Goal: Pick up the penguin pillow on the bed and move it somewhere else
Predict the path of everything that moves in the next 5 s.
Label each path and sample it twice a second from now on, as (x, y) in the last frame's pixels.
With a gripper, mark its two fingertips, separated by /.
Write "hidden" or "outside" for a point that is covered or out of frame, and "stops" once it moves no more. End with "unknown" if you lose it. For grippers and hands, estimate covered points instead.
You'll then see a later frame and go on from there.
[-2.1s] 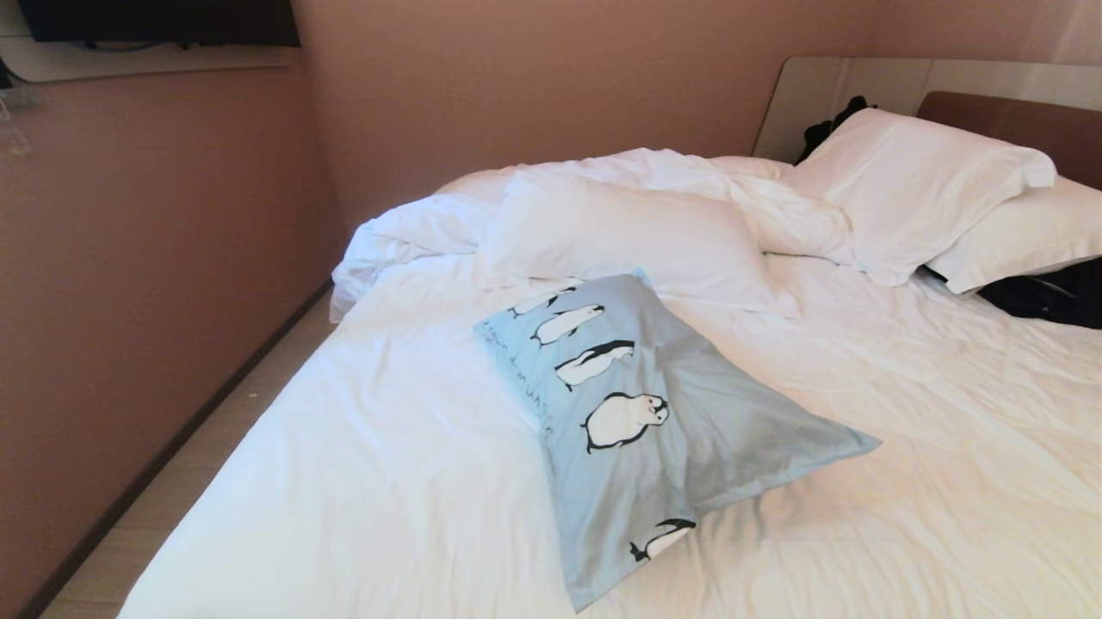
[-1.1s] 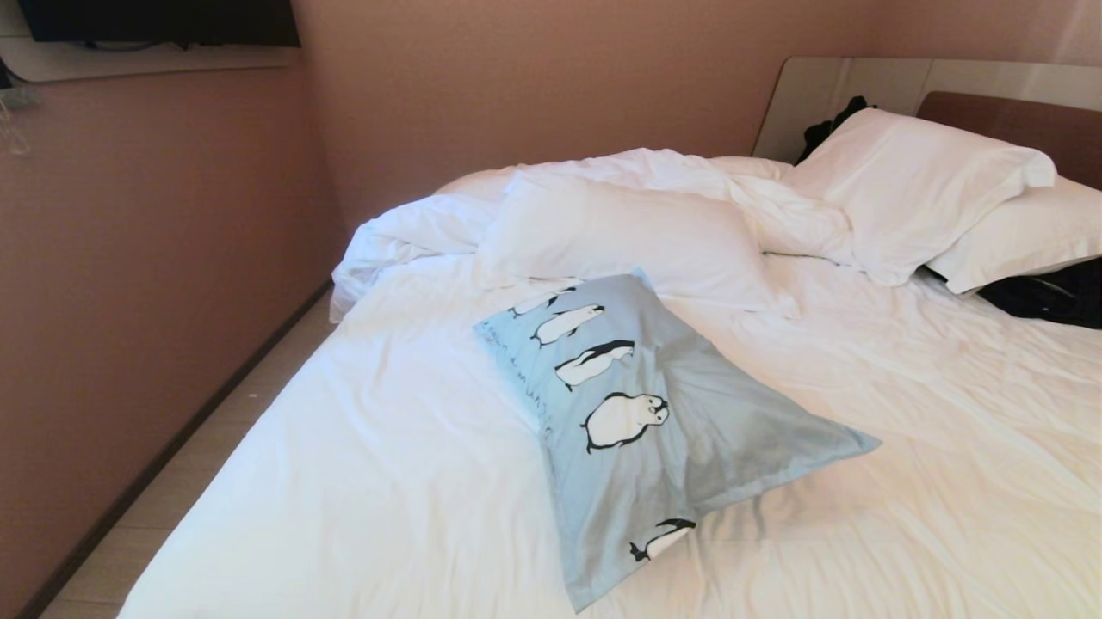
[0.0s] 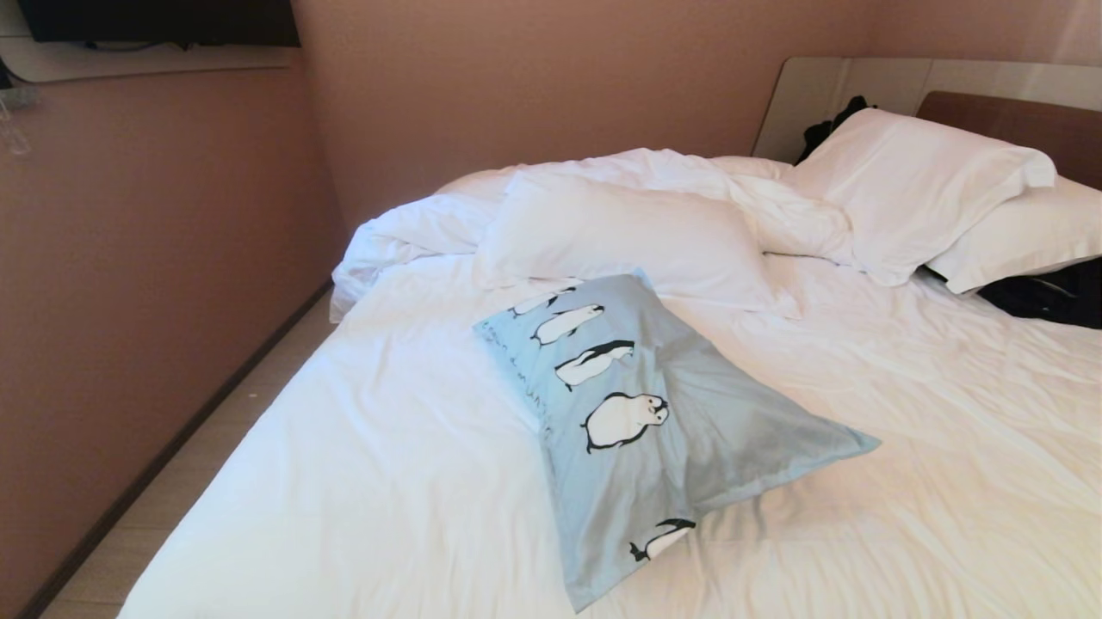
robot's right gripper: outside (1085, 549)/(1085, 548) (920, 412)/(920, 412) (805, 348)/(805, 348) (736, 327)/(737, 327) (682, 322)/(682, 322) (649, 347)/(674, 340) (630, 349)/(679, 334) (616, 377)/(670, 360) (627, 403)/(679, 387) (641, 407)/(674, 397)

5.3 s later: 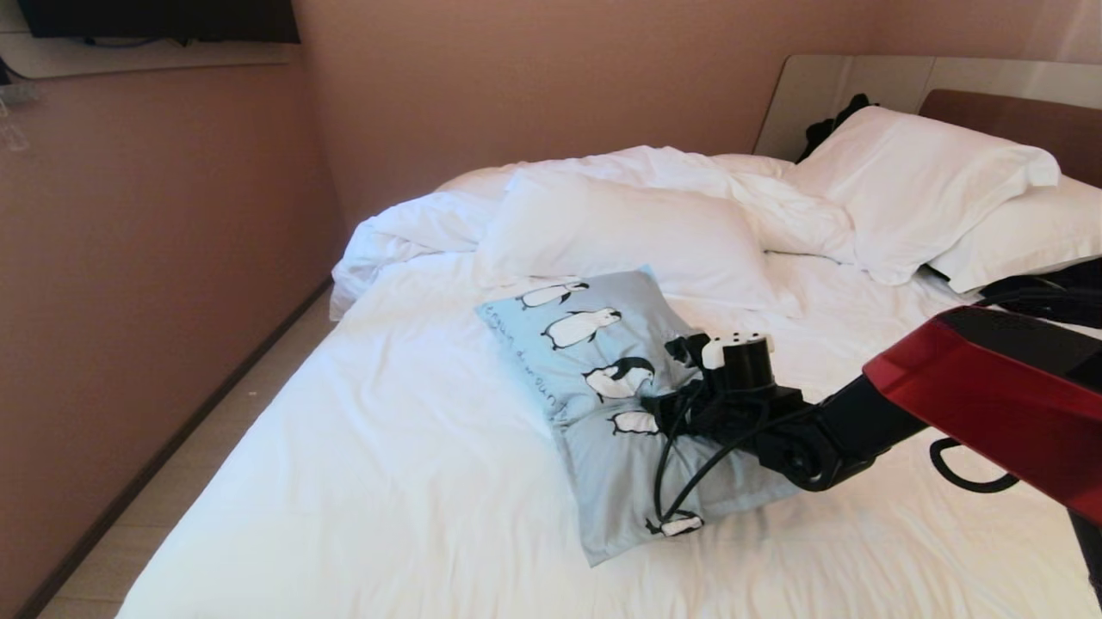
light blue penguin pillow: (644, 411) (683, 379) (756, 335) (835, 292) (903, 254) (930, 224) (929, 221) (925, 232) (936, 232) (949, 240) (953, 254)
robot's right gripper: (650, 396)/(670, 390) (695, 335)/(696, 335) (750, 261)/(751, 261) (838, 203)/(839, 203) (909, 152)/(910, 152) (975, 114)/(976, 114) (973, 117)/(974, 117) (976, 114)/(977, 115) (989, 113)/(991, 113) (990, 126)/(991, 126) (1002, 146)/(1003, 146)

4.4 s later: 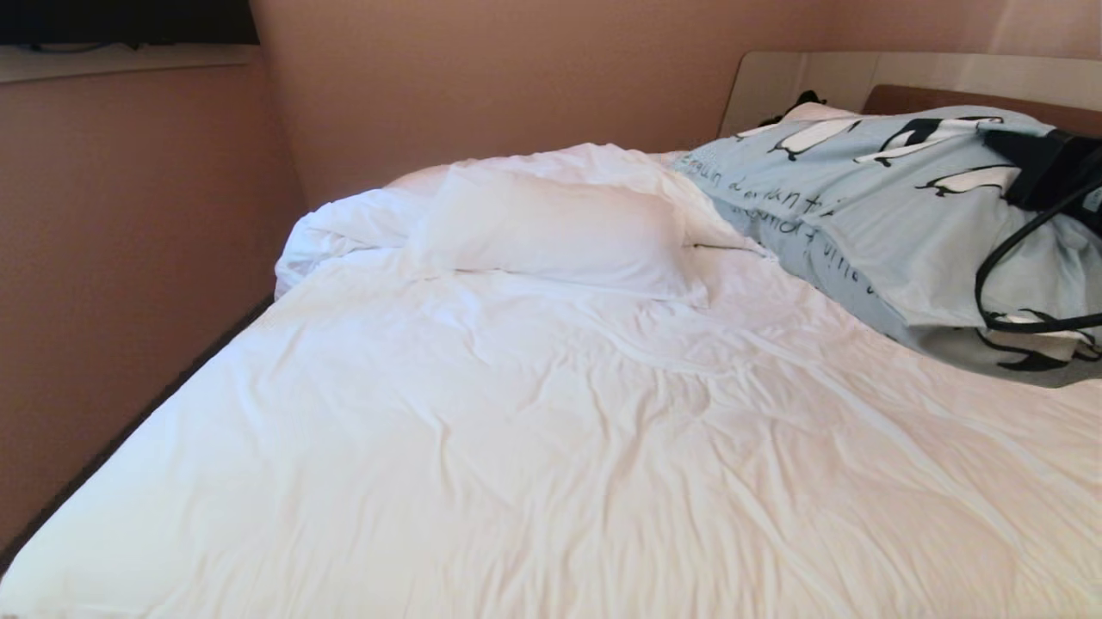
light blue penguin pillow: (949, 237) (953, 251) (969, 256) (982, 260) (984, 264) (978, 267) (974, 275) (965, 292) (956, 313) (952, 330) (950, 349)
robot's right gripper: (991, 121)/(992, 121) (998, 142)/(999, 142) (1032, 152)/(1033, 152) (1048, 159)/(1049, 159) (1048, 164)/(1049, 164) (1040, 168)/(1041, 168) (1031, 184)/(1033, 184) (1008, 214)/(1009, 215) (1002, 238)/(1003, 238) (1000, 260)/(1001, 260) (993, 282)/(994, 282)

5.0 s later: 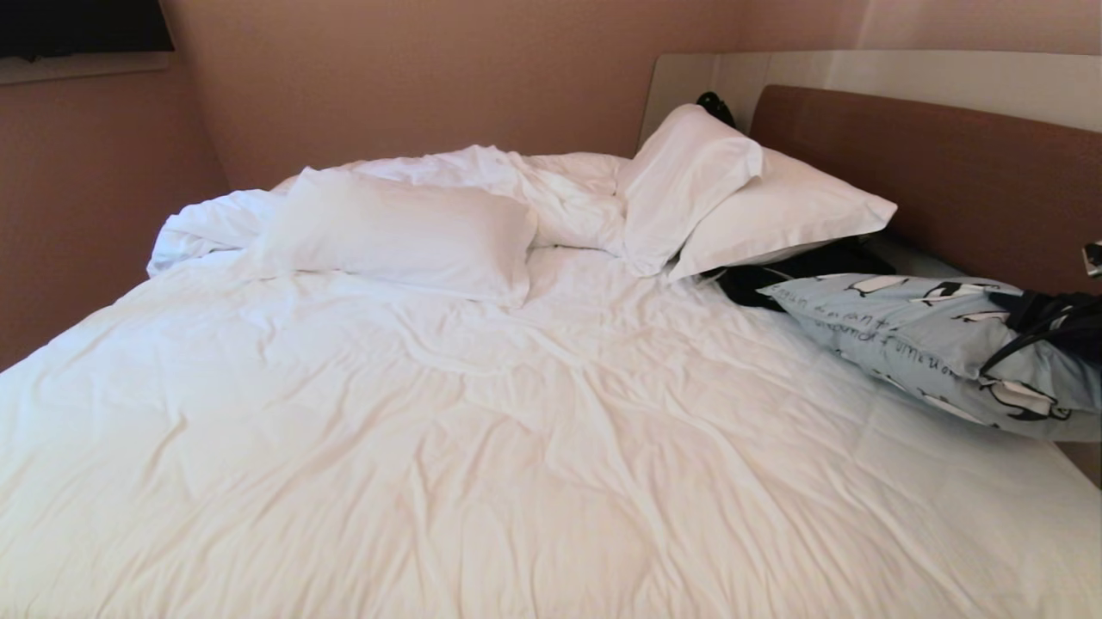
light blue penguin pillow: (950, 349) (949, 354) (947, 360) (945, 373) (945, 379) stops
robot's right gripper: (993, 282)/(994, 282) (986, 289)/(987, 289) (978, 311)/(979, 311) (976, 335)/(977, 335) (968, 340)/(985, 339) (980, 313)/(1032, 307) (1005, 269)/(1054, 260) (965, 223)/(965, 223) (870, 208)/(870, 208) (984, 140)/(984, 140) outside

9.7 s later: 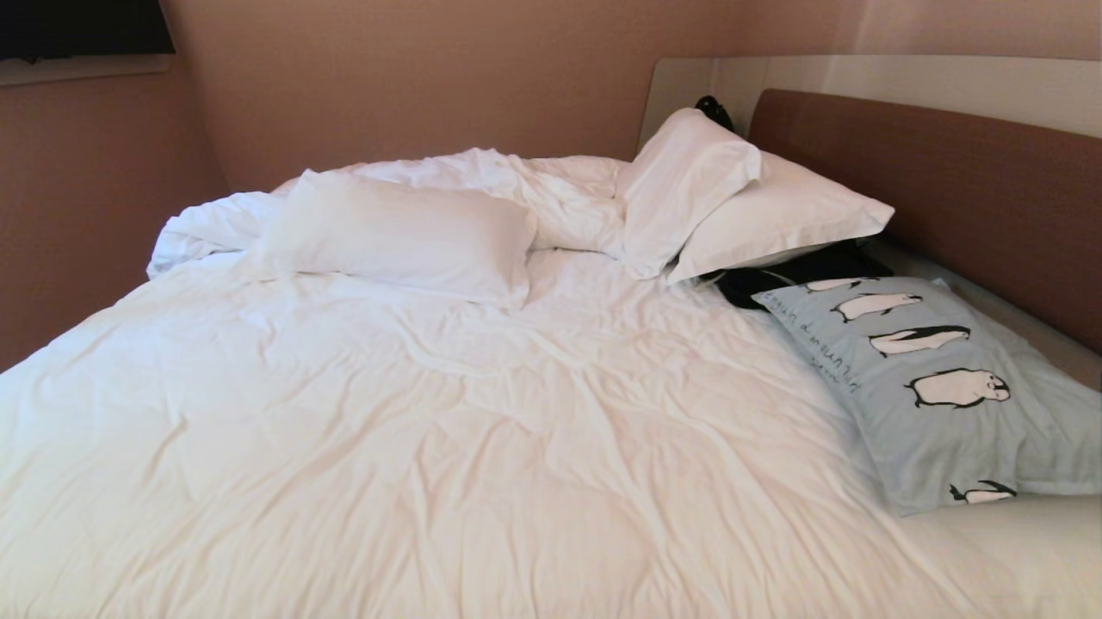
robot's right gripper: outside outside outside outside outside outside outside (1052, 472)/(1052, 472) (1021, 379)/(1022, 379) (986, 353)/(986, 353) (976, 341)/(977, 341)

